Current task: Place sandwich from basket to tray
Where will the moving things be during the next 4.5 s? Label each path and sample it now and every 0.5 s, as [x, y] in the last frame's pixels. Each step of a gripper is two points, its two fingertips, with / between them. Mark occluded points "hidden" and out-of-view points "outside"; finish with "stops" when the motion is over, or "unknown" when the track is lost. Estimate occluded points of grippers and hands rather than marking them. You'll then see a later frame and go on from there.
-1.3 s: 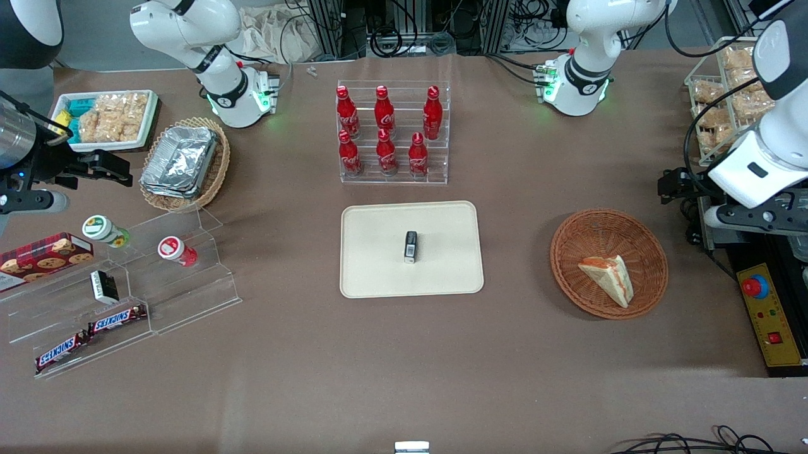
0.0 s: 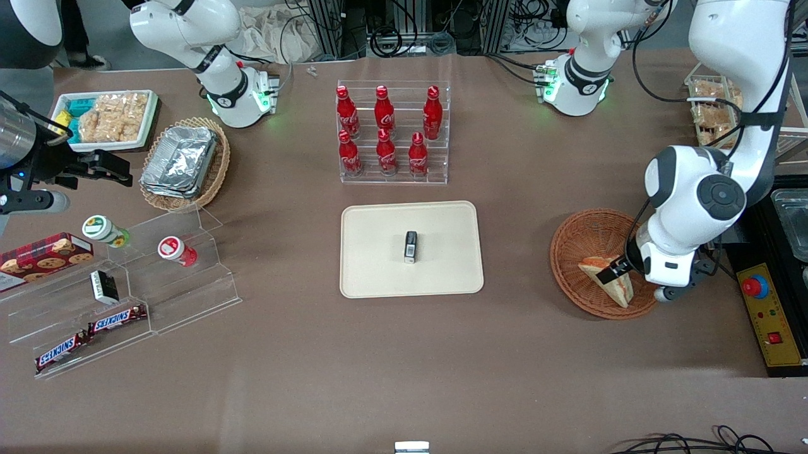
wrapped triangular sandwich: [610, 277] [611, 278] [614, 279] [617, 280] [615, 246] [506, 255] [477, 259] [456, 262] stops
right gripper: [605, 281]/[615, 267] [604, 282]/[615, 269] [608, 282]/[618, 270] [611, 282]/[621, 271] [610, 251]/[622, 237] [499, 255]/[516, 252] [469, 261]/[486, 259] [448, 265]/[466, 264] [457, 264]/[480, 263] [525, 245]/[548, 245]

